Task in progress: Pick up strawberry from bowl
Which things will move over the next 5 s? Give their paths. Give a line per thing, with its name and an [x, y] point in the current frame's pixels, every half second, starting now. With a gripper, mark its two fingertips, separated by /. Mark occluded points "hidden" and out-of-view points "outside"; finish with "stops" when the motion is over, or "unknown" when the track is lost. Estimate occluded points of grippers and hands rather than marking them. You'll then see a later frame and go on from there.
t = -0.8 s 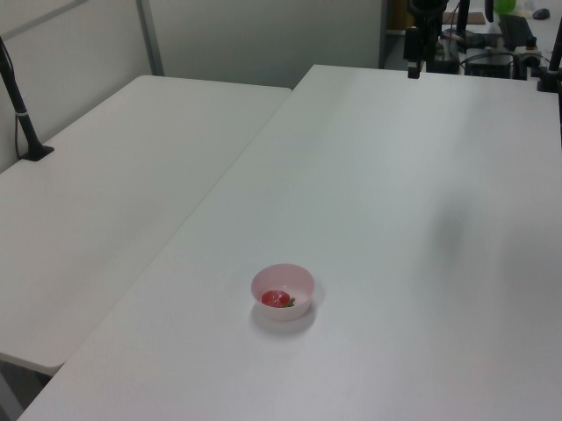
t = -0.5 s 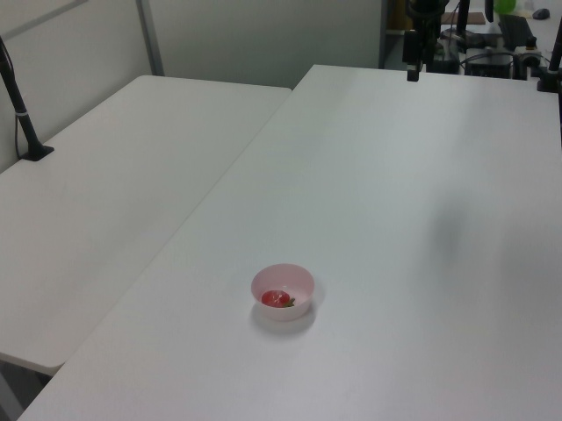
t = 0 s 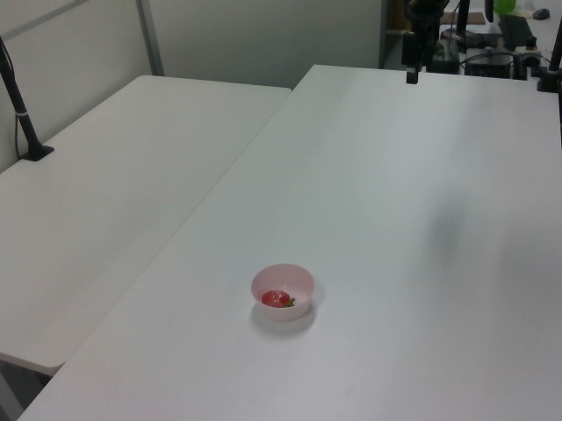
red strawberry: [278, 300] [278, 300] [278, 300] [278, 300] [278, 300] [278, 300] [281, 301] [277, 282] [293, 236] [324, 207] [332, 205]
gripper: [426, 67]/[412, 84] [386, 108]/[374, 128] [312, 206]/[291, 228] [283, 256]/[263, 276] [284, 272]/[266, 291] [290, 288]/[276, 307] [295, 298]/[282, 317] [287, 291]/[278, 303] [299, 235]/[292, 247] [334, 201]/[328, 210] [342, 202]/[334, 216]

